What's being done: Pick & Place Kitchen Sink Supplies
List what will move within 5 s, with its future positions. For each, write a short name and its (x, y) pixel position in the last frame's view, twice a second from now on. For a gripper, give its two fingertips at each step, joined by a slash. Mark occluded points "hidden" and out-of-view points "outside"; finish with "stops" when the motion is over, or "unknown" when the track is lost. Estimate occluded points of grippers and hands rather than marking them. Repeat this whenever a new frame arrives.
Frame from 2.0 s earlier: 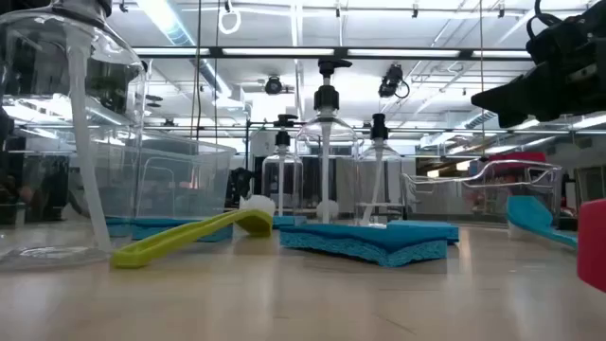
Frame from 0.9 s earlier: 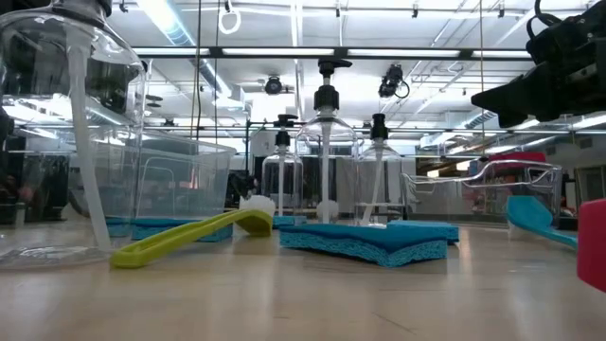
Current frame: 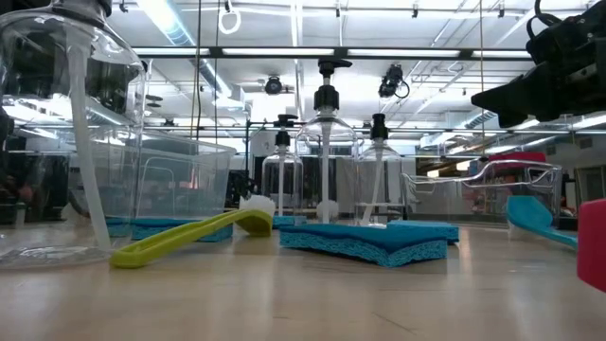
robot's left gripper: (145, 71)/(143, 69) (145, 70)/(143, 69) (148, 56)/(146, 55) (155, 23)/(154, 21) outside outside outside outside outside outside outside
robot's right gripper: (474, 101)/(472, 102) (474, 101)/(472, 102) (473, 93)/(471, 94) (468, 45)/(467, 48) (479, 26)/(478, 27) outside outside outside outside outside outside

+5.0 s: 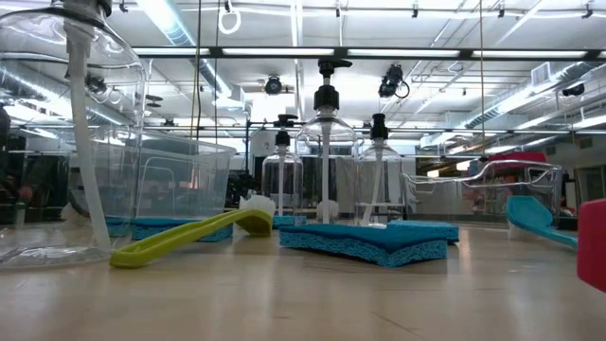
blue dish brush: (544, 224) (544, 224) (544, 224) (544, 224) (544, 224) (544, 224) (544, 224) (544, 224) (544, 224) (541, 225) (531, 214)
robot's right gripper: outside outside outside (463, 4)/(448, 19) (485, 66)/(458, 70) (517, 116)/(477, 114) (545, 134)/(498, 133) (552, 167)/(502, 166) (573, 190)/(517, 192) (585, 236)/(530, 236) (553, 243)/(521, 241)

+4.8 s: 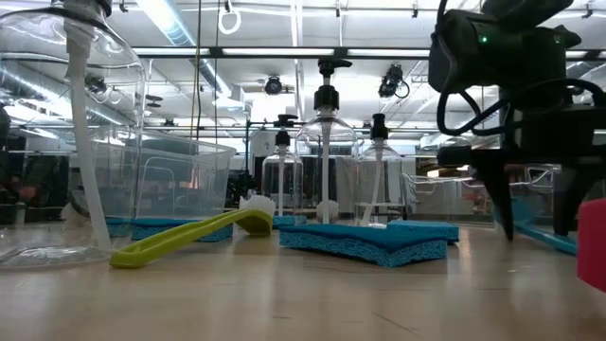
blue dish brush: (538, 227) (520, 195) (502, 163) (484, 131) (471, 105) (470, 116) (470, 128) (470, 139) (475, 212) stops
robot's right gripper: (561, 244)/(513, 241) (536, 241)/(529, 240) (517, 211)/(511, 210) (492, 144)/(488, 143) (476, 118)/(474, 116) (480, 126)/(481, 125) (494, 136)/(496, 135) (477, 149)/(480, 148) (475, 154)/(483, 149) (462, 150)/(467, 154) (442, 99)/(444, 110)

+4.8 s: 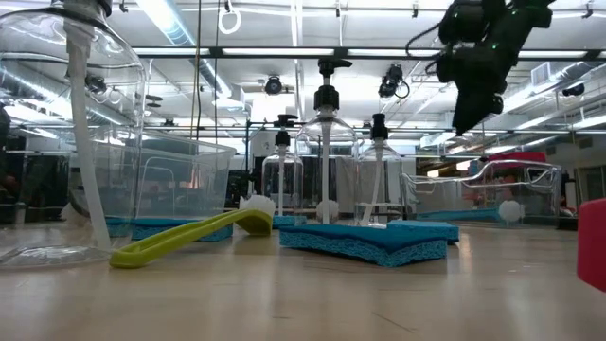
blue sponge: (423, 232) (423, 232) (423, 232) (423, 232) (423, 232) (423, 232) (425, 232) (425, 230) (423, 206) (422, 169) (423, 91)
robot's right gripper: (453, 125)/(456, 133) (441, 76)/(439, 90) (441, 79)/(438, 92) (432, 115)/(425, 132) (425, 163)/(417, 175) (419, 194)/(410, 203) (430, 223)/(421, 230) (425, 226)/(424, 228) (417, 221)/(417, 221) (421, 176)/(421, 176) (423, 108)/(423, 108)

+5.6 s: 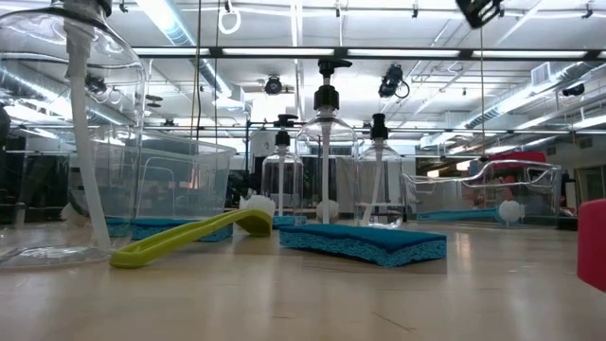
robot's right gripper: outside outside outside outside outside outside outside (448, 14)/(433, 35) (425, 58)/(406, 99) (386, 97)/(389, 145) (354, 148)/(360, 181)

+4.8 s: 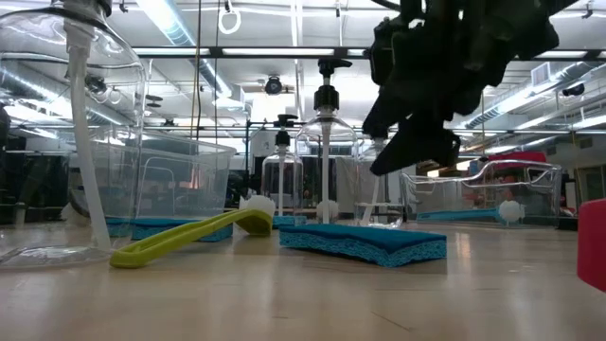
blue sponge: (364, 243) (364, 243) (363, 243) (352, 244) (349, 244) hidden hidden hidden hidden hidden hidden
robot's right gripper: (367, 134)/(375, 172) (342, 189)/(350, 209) (338, 218)/(345, 229) (327, 231)/(333, 240) (324, 225)/(324, 225) (326, 93)/(326, 93) outside outside outside outside outside

